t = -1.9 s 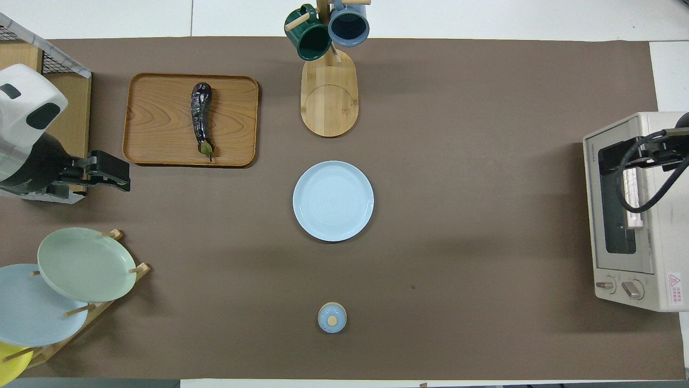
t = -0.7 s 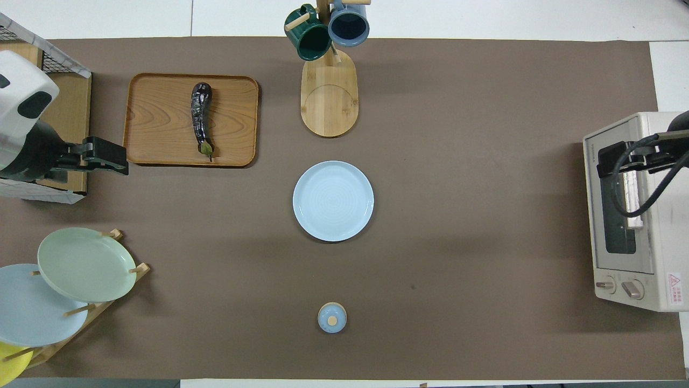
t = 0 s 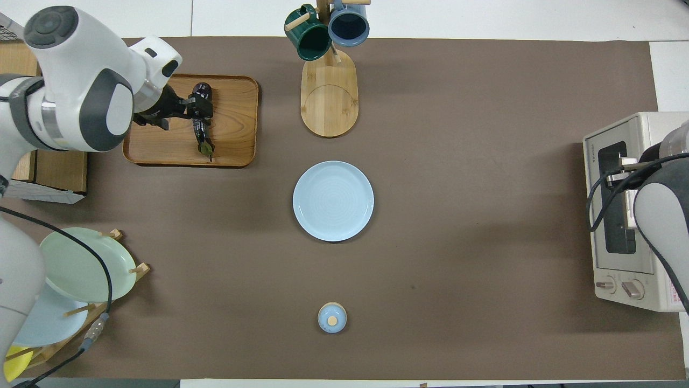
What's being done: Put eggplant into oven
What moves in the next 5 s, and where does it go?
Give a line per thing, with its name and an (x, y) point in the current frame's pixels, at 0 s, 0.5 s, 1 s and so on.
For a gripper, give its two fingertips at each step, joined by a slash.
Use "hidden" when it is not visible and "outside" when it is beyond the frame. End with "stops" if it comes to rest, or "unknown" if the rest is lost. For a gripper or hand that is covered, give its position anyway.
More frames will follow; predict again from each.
dark purple eggplant: (201, 120) (201, 120) (201, 120) (201, 120) (201, 120) (194, 123) (234, 150) (299, 186) (325, 200) stops
oven door with glass window: (619, 196) (619, 196) (610, 196) (587, 197) (565, 201) (559, 203) stops
robot's left gripper: (202, 119)/(163, 125) (210, 111)/(173, 113) (215, 112)/(179, 115) (215, 114)/(183, 117) (206, 116)/(194, 117) (199, 116)/(186, 117) (226, 139)/(211, 142) (313, 183)/(300, 185) (333, 198)/(321, 200) (335, 195)/(318, 198) (286, 157)/(244, 167)
robot's right gripper: (616, 187)/(615, 187) (636, 198)/(636, 198) (625, 198)/(624, 198) (550, 198)/(549, 198) (522, 198)/(522, 198) (513, 196)/(513, 196) (504, 192)/(503, 192) (493, 184)/(481, 184) (500, 184)/(472, 183) (503, 184)/(466, 185) (482, 182)/(442, 186)

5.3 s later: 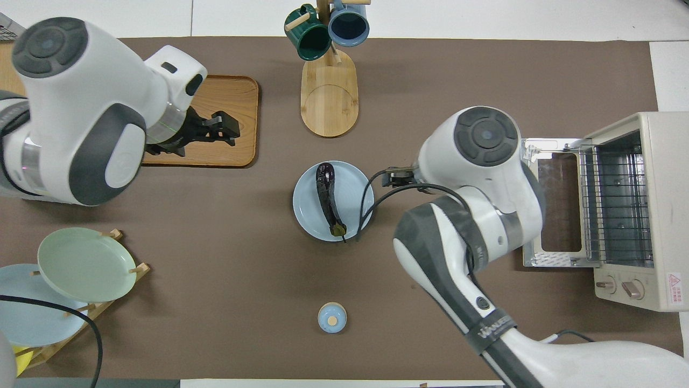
dark purple eggplant: (328, 198) hidden (328, 198) (329, 198) (341, 202) (393, 192) hidden hidden (620, 191) (614, 196) hidden
light blue plate: (334, 200) (334, 200) (334, 200) (334, 201) (343, 205) (393, 195) (503, 176) (573, 188) (621, 194) (611, 198) hidden
robot's left gripper: (231, 139)/(186, 150) (161, 150)/(110, 156) (156, 175)/(102, 180) (126, 182)/(69, 185) (112, 174)/(55, 179) (116, 171)/(59, 175) stops
robot's right gripper: (439, 181)/(397, 183) (334, 213)/(293, 213) (311, 221)/(277, 224) (314, 222)/(289, 225) (313, 221)/(311, 221) (351, 203)/(350, 203) (461, 184)/(460, 185) (547, 198)/(545, 198) (586, 206)/(585, 207) (587, 208)/(570, 214) (540, 193)/(533, 195)

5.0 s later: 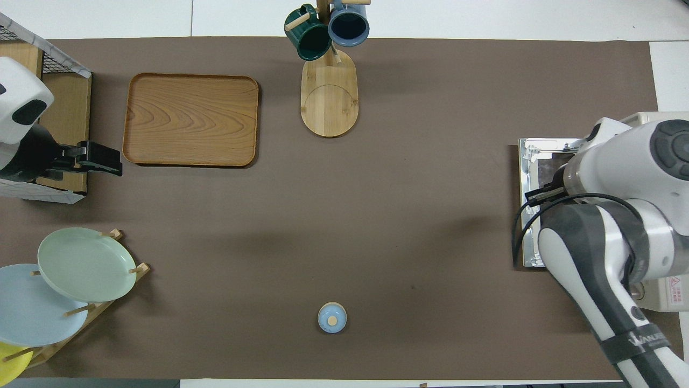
light blue plate: hidden (611, 203) (611, 203) (611, 203) (611, 203) hidden hidden (647, 200) stops
oven door with glass window: (559, 203) (559, 203) (559, 203) (559, 203) (562, 202) (584, 197) (609, 196) (619, 196) stops
robot's right gripper: (548, 193)/(538, 197) (500, 195)/(499, 195) (504, 205)/(504, 205) (513, 203)/(513, 203) (519, 201)/(518, 202) (564, 190)/(564, 190) (618, 189)/(617, 189) (650, 185)/(648, 185) (659, 177)/(617, 187) (656, 171)/(601, 182) (672, 175)/(616, 184)

